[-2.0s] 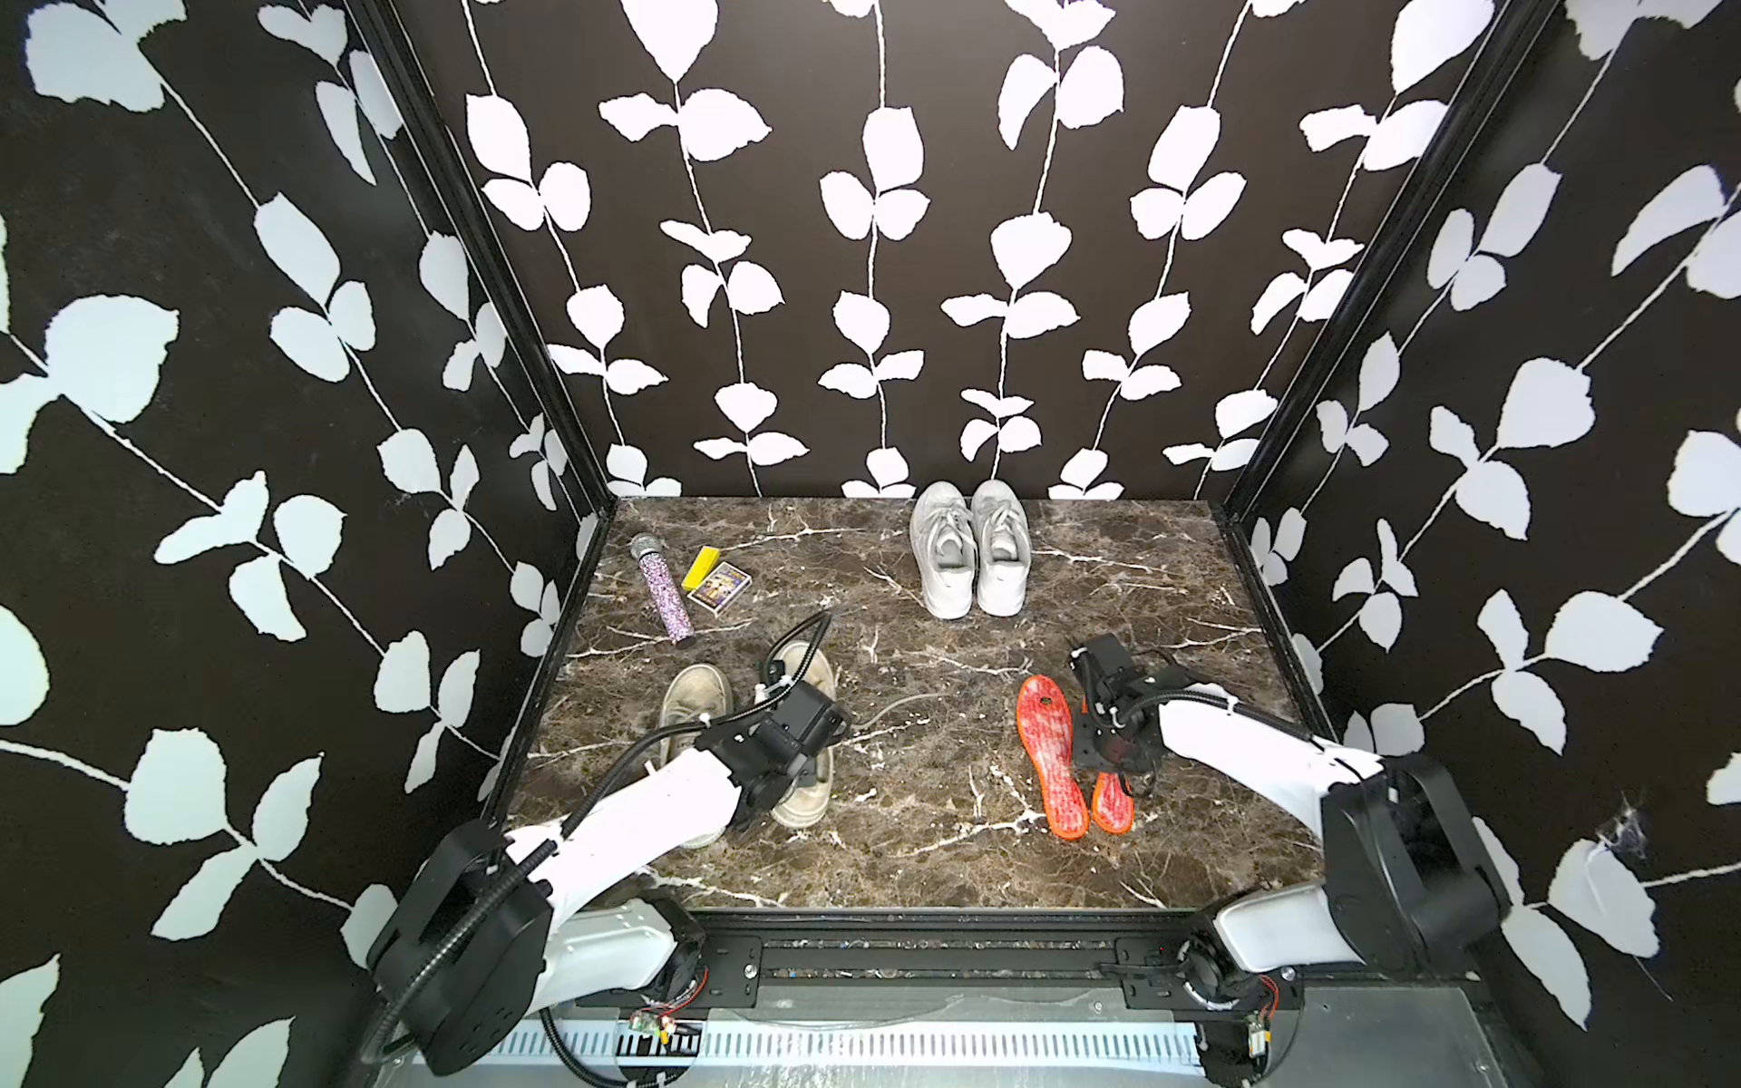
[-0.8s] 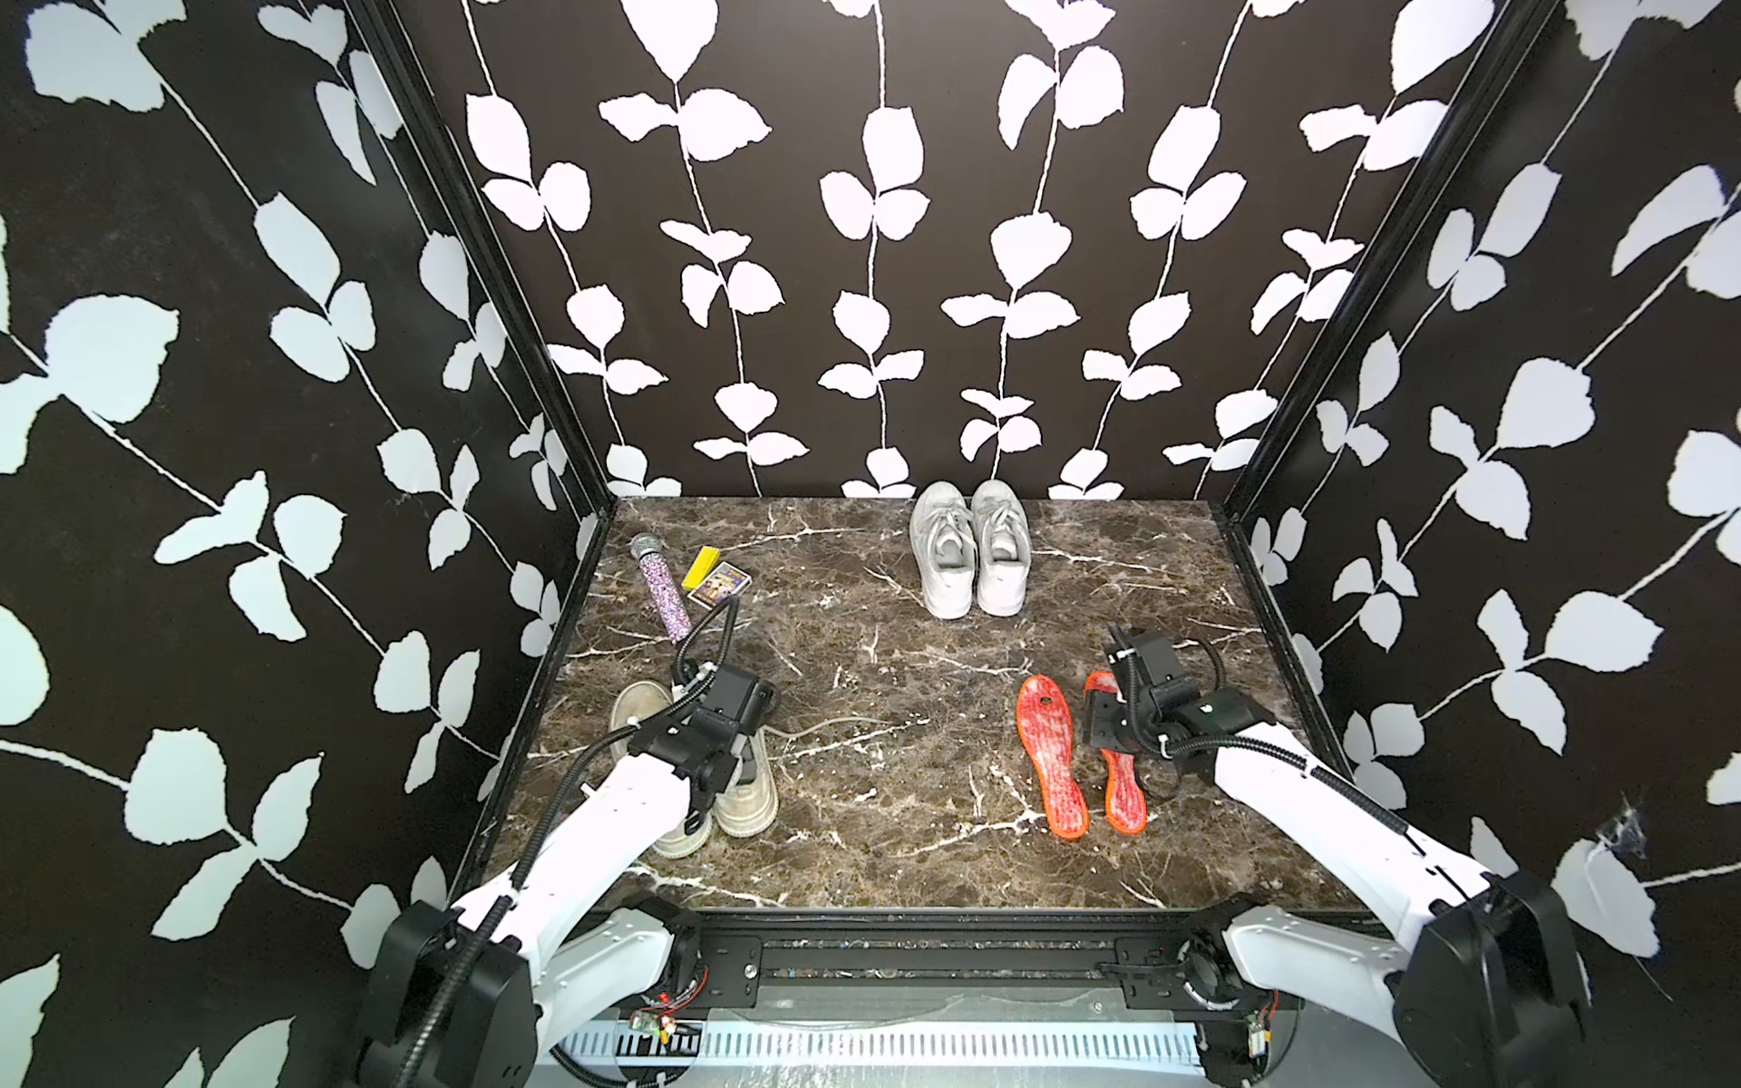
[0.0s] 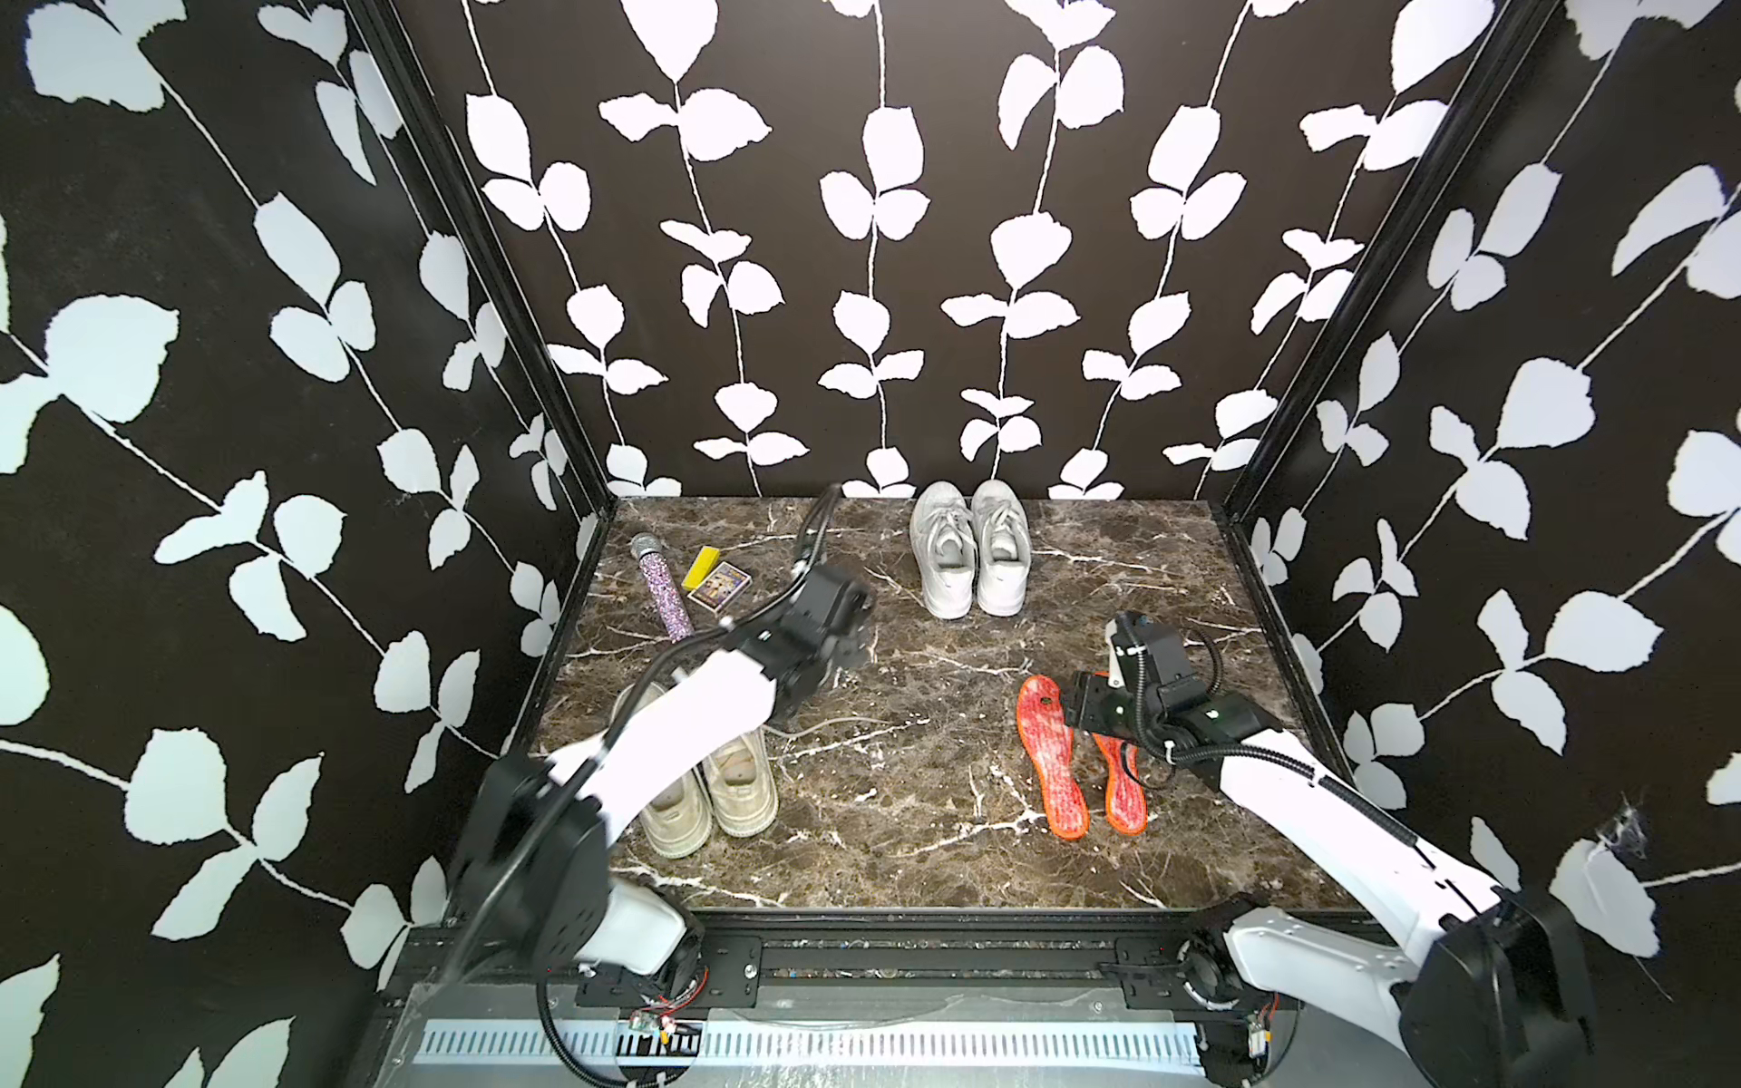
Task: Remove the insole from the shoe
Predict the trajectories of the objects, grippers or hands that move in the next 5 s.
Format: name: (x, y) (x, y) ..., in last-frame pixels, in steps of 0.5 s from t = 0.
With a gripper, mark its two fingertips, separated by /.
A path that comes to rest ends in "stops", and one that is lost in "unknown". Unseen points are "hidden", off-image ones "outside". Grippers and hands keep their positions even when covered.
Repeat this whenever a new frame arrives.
white sneaker: (944, 549) (944, 549) (952, 549) (953, 549) (955, 549) (958, 549) (958, 549) (955, 549) (911, 568) (913, 625) (915, 681)
left gripper: (835, 658)/(868, 653) (917, 579)/(941, 577) (917, 563)/(936, 555) (918, 567)/(937, 562) (925, 571)/(943, 571) (937, 571)/(950, 568) (941, 568)/(952, 568) (936, 571)/(947, 571) (889, 596)/(900, 593) (889, 659)/(899, 658) (888, 722)/(898, 723)
right gripper: (1064, 721)/(1075, 685) (1047, 713)/(1055, 683) (1045, 713)/(1053, 685) (1044, 713)/(1052, 686) (1042, 716)/(1050, 689) (1042, 718)/(1050, 691) (1042, 718)/(1050, 691) (1042, 718)/(1050, 691) (1042, 718)/(1050, 691) (1000, 720)/(1001, 693) (958, 722)/(953, 695)

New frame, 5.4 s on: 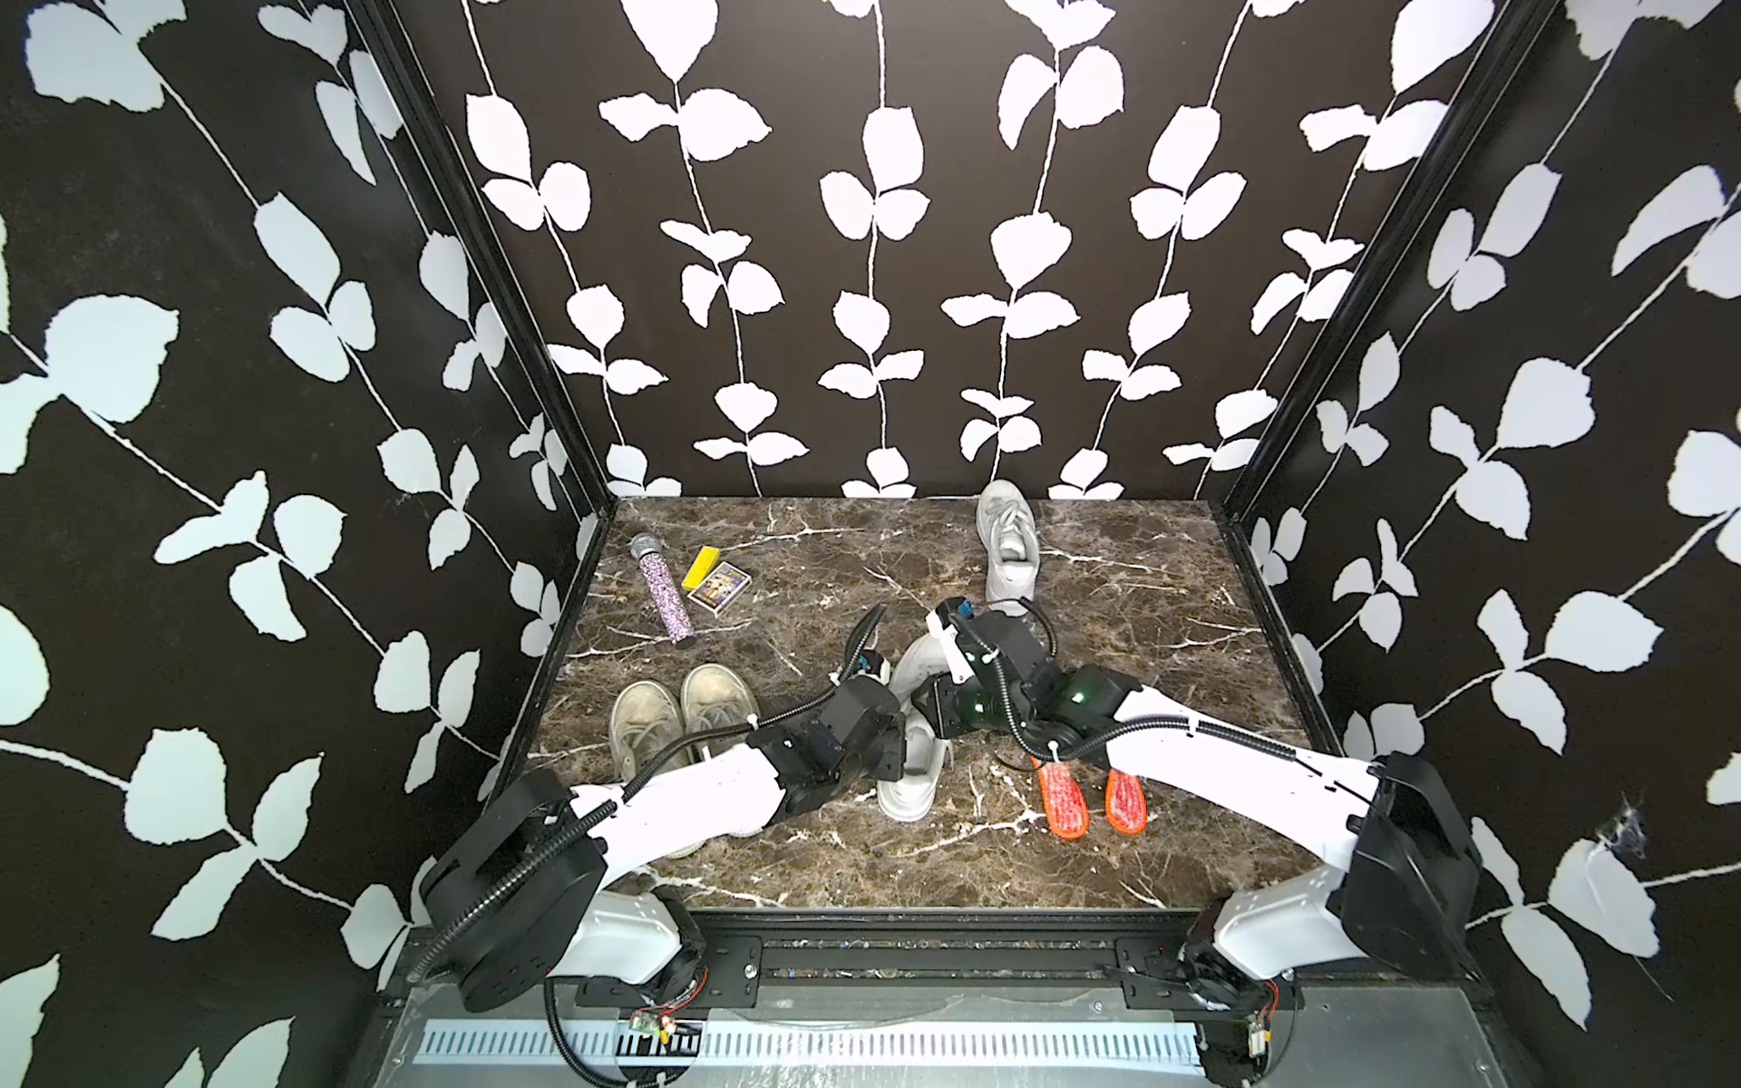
right gripper: (925, 724)/(914, 696) (926, 732)/(916, 703) (924, 737)/(916, 709) (923, 737)/(915, 716) (935, 735)/(930, 724) (971, 740)/(969, 729) (1031, 726)/(1028, 715) (1031, 732)/(1028, 718) (971, 743)/(963, 707) (933, 729)/(914, 696) (941, 732)/(925, 699)

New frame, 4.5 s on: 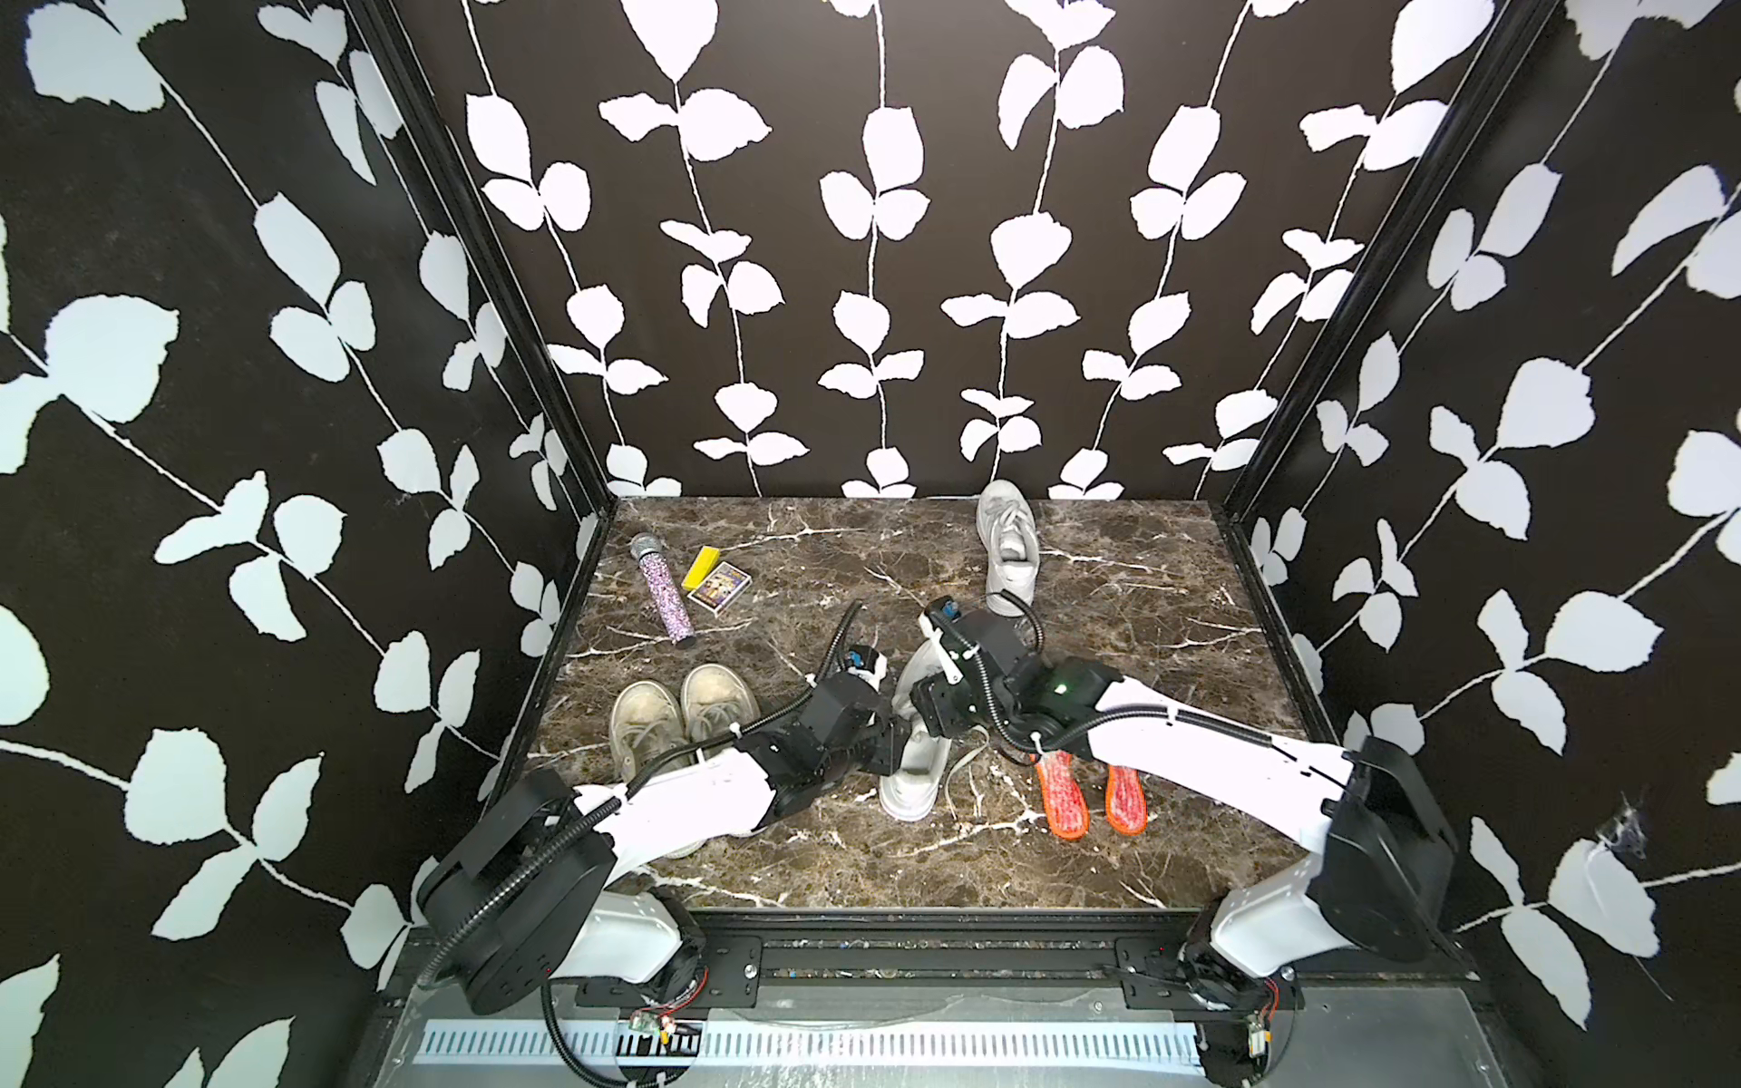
right gripper: (933, 729)/(914, 696) (941, 732)/(925, 699) (958, 729)/(941, 702) (950, 720)/(936, 697) (942, 711)/(930, 693) (958, 677)/(949, 666) (947, 713)/(928, 683) (955, 715)/(933, 688) (955, 717)/(935, 690) (950, 716)/(933, 689) (935, 706)/(924, 688)

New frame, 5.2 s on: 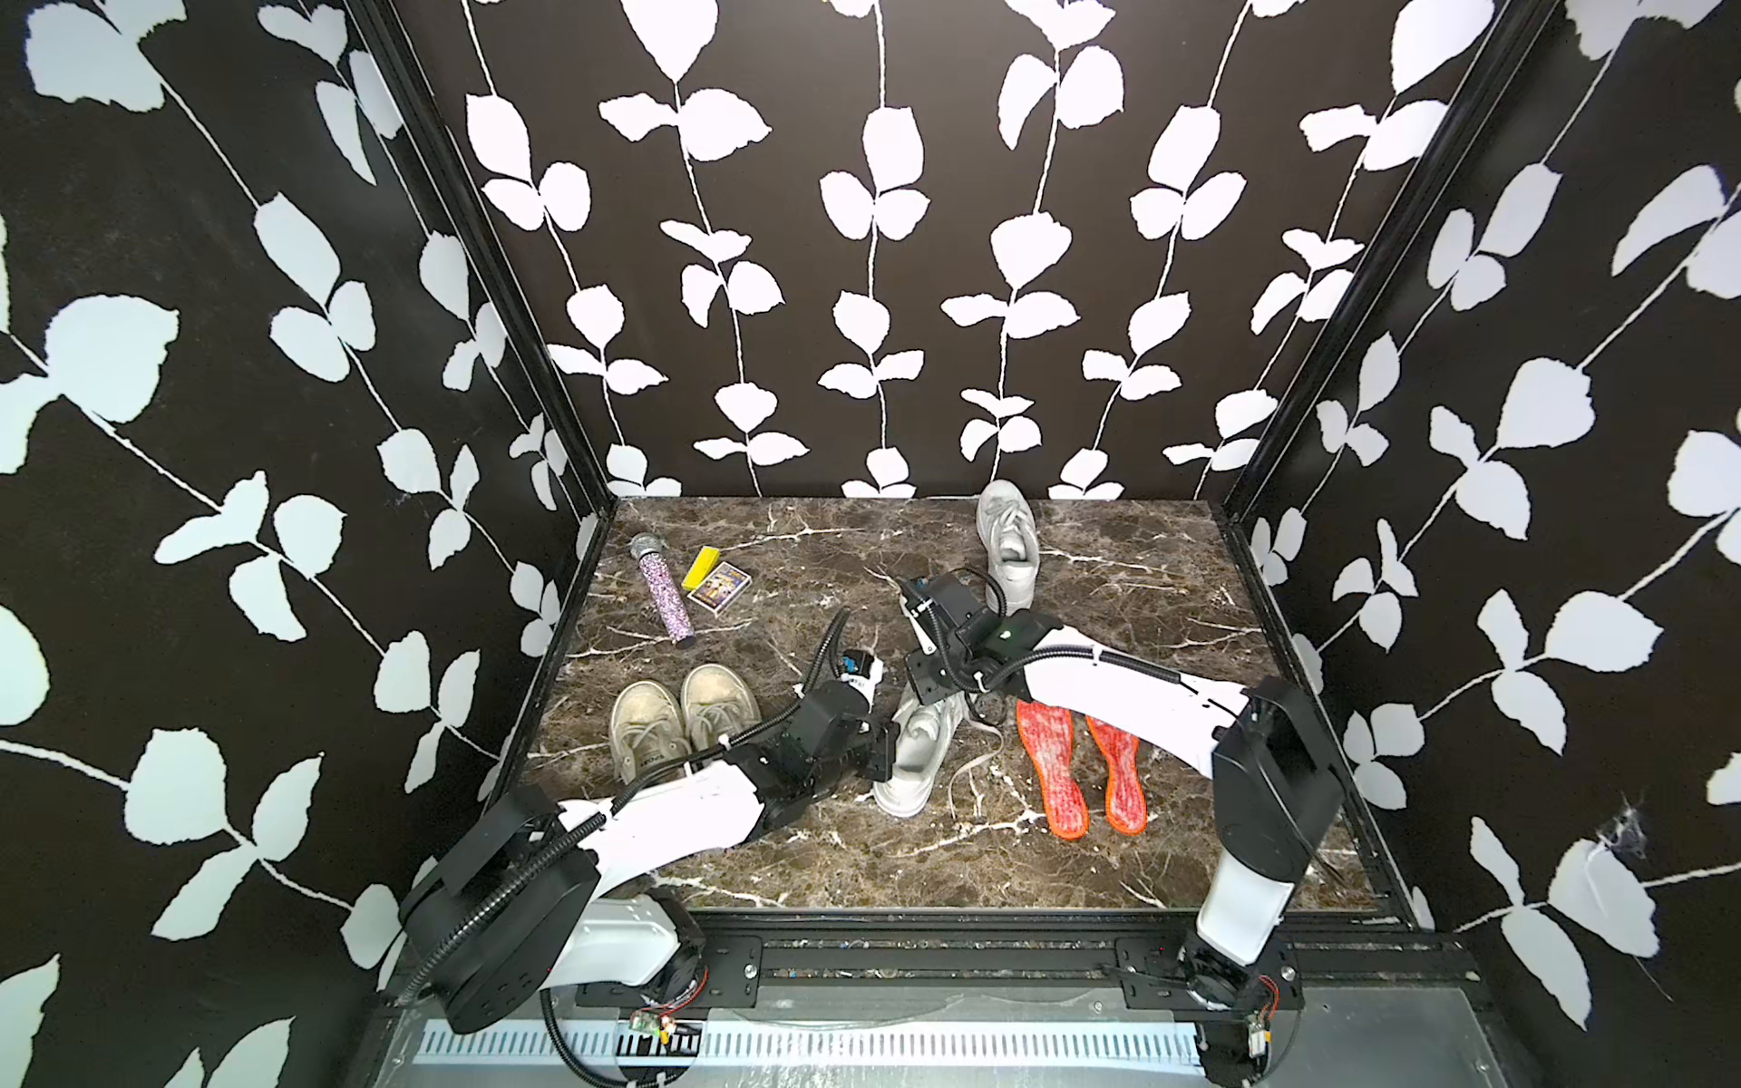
right gripper: (928, 699)/(919, 688) (943, 687)/(935, 678) (960, 670)/(953, 662) (989, 633)/(983, 625) (1005, 609)/(998, 598) (967, 632)/(953, 608) (957, 691)/(933, 661) (965, 728)/(935, 697) stops

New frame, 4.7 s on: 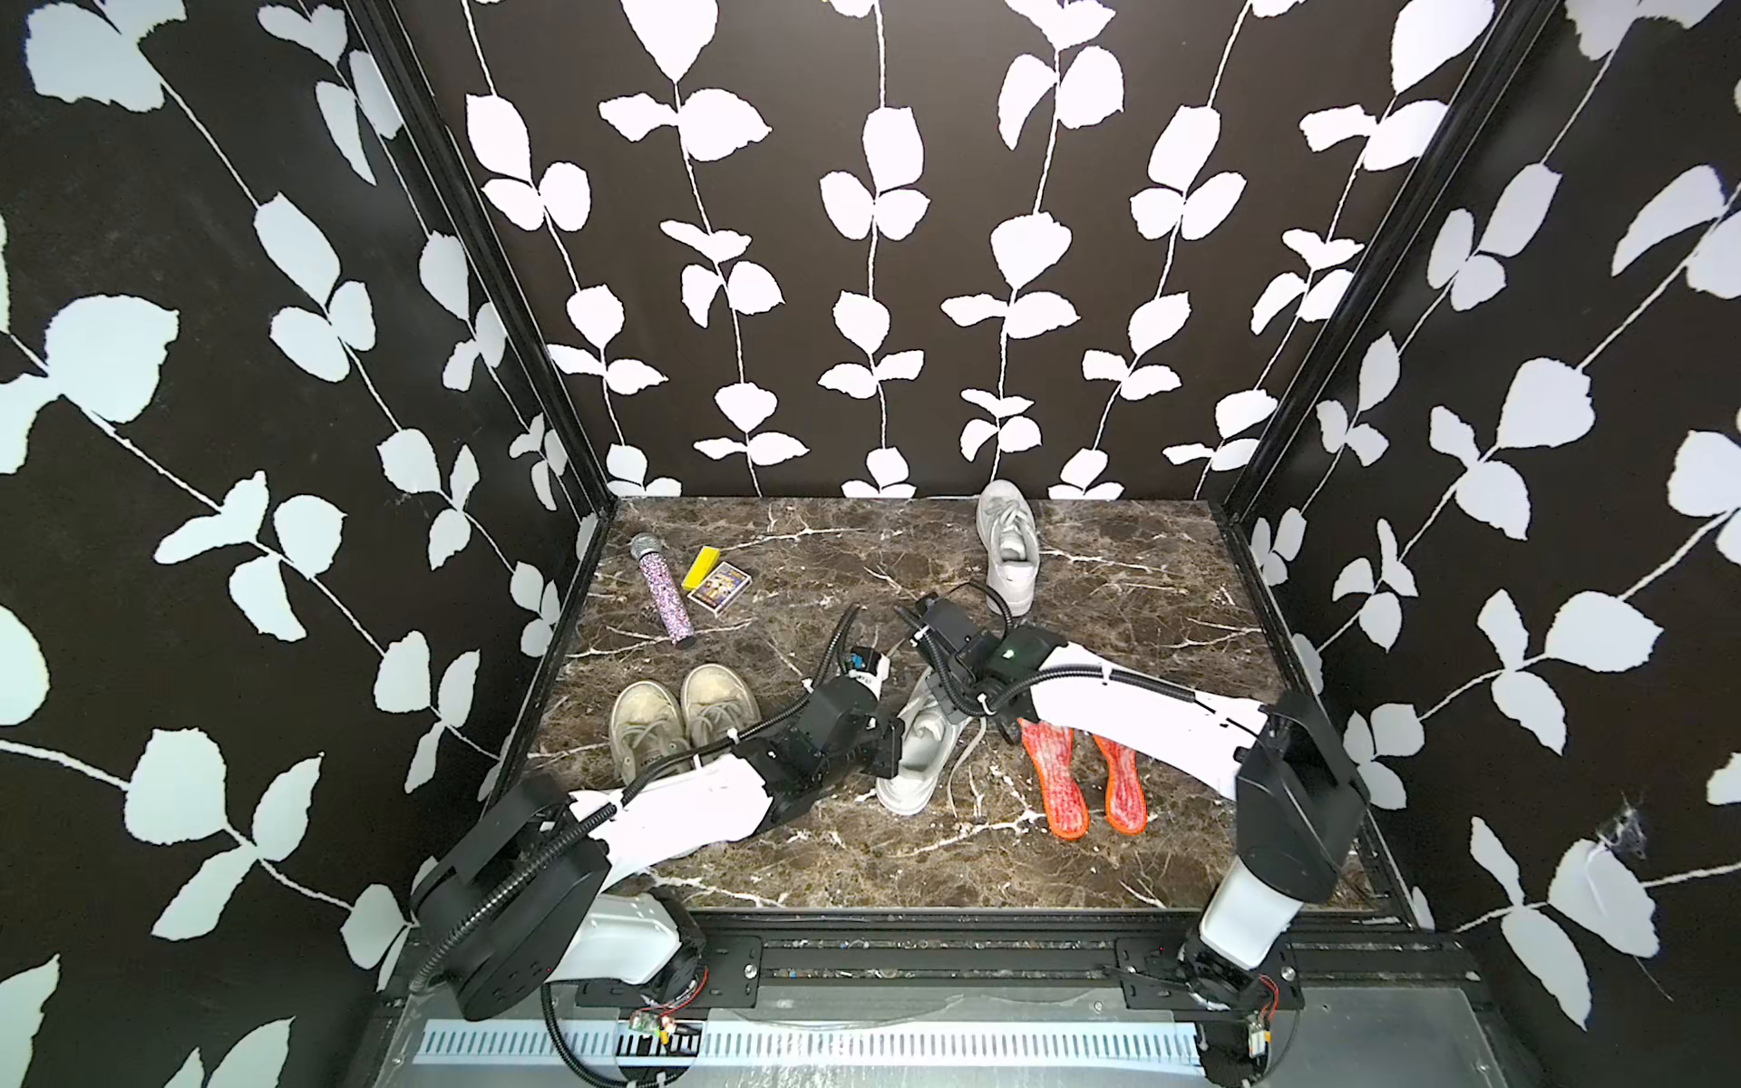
right gripper: (958, 724)/(939, 702) (955, 726)/(936, 702) (949, 724)/(933, 702) (946, 729)/(929, 710) (946, 730)/(932, 713) (949, 705)/(937, 691) (943, 679)/(939, 664) (944, 677)/(941, 647) (960, 688)/(952, 650) (951, 705)/(941, 668) (950, 707)/(941, 674)

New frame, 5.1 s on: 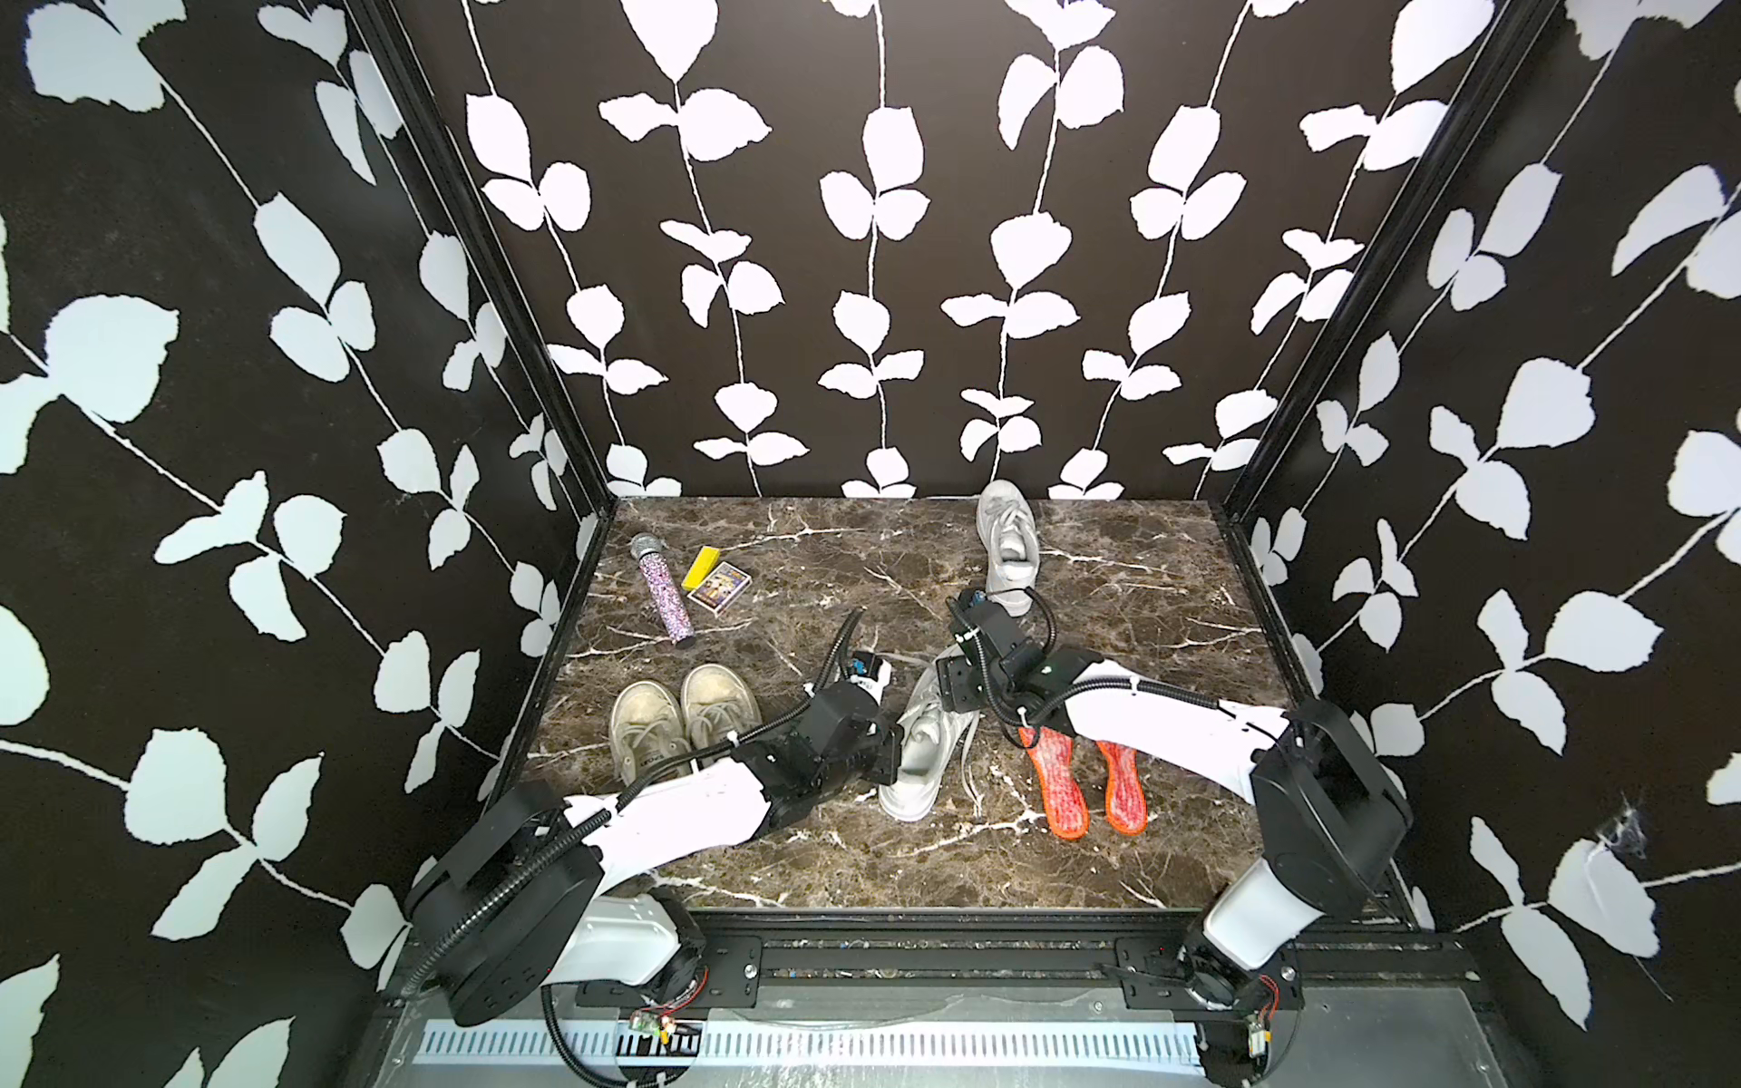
white sneaker: (933, 732) (933, 732) (936, 734) (933, 734) (933, 734) (932, 734) (927, 732) (907, 718) stops
right gripper: (949, 707)/(941, 675) (939, 696)/(933, 677) (949, 672)/(944, 653) (952, 713)/(936, 677) (960, 717)/(944, 684) (958, 710)/(942, 688) (943, 695)/(933, 682) (926, 662)/(917, 649) (918, 658)/(914, 642) (910, 649)/(907, 630) (900, 636)/(898, 615)

